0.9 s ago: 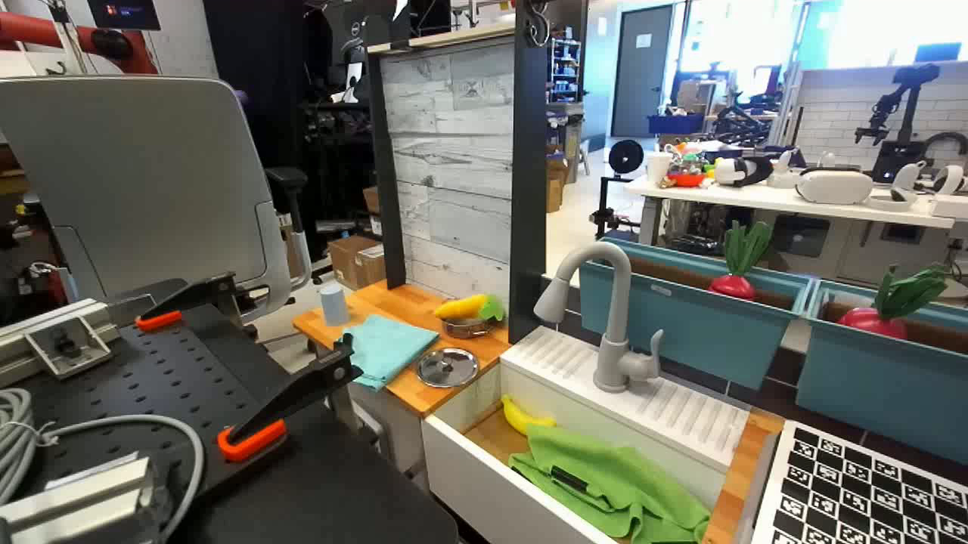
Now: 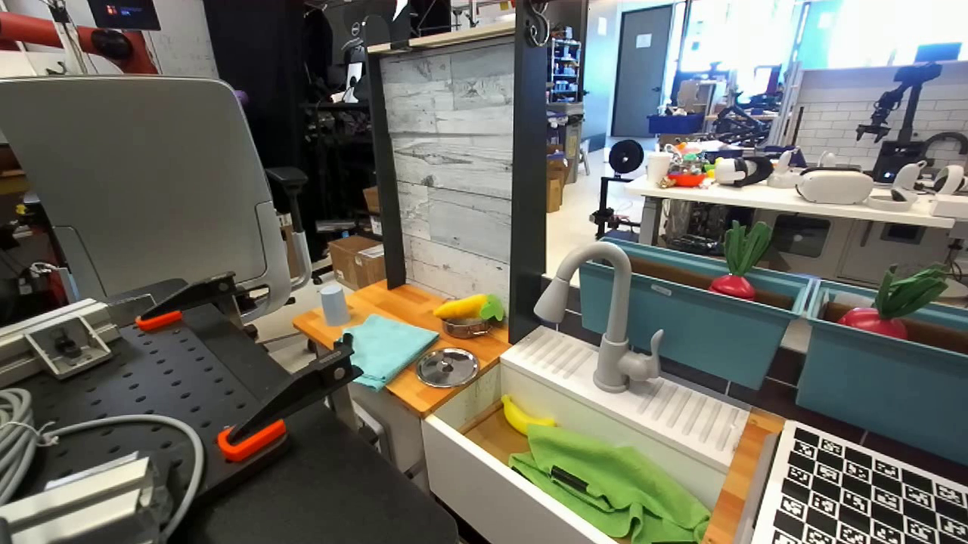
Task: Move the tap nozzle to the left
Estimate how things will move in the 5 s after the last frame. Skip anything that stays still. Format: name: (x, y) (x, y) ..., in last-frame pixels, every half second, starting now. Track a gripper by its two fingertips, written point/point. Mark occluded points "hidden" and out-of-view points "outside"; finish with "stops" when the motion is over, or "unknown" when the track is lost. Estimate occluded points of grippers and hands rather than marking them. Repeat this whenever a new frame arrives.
gripper: outside outside (372, 59)/(359, 48) (496, 186)/(476, 158) (566, 274)/(541, 238) (589, 304)/(567, 275) (573, 290)/(566, 280) (569, 288)/(563, 278) (564, 283)/(558, 272) (562, 277)/(557, 266) (544, 245)/(534, 218)

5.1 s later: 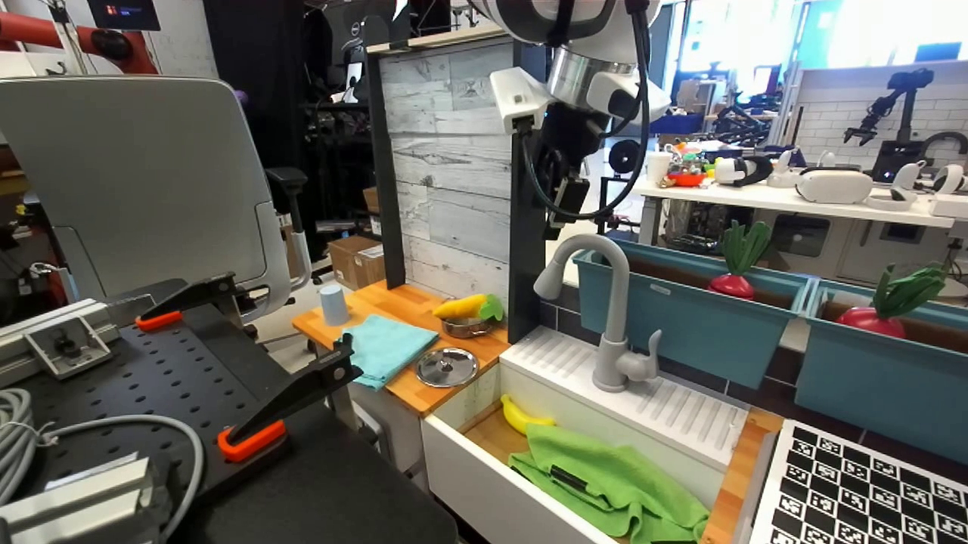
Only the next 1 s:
gripper: (548, 240)/(538, 212) (551, 240)/(538, 206) (541, 229)/(526, 194)

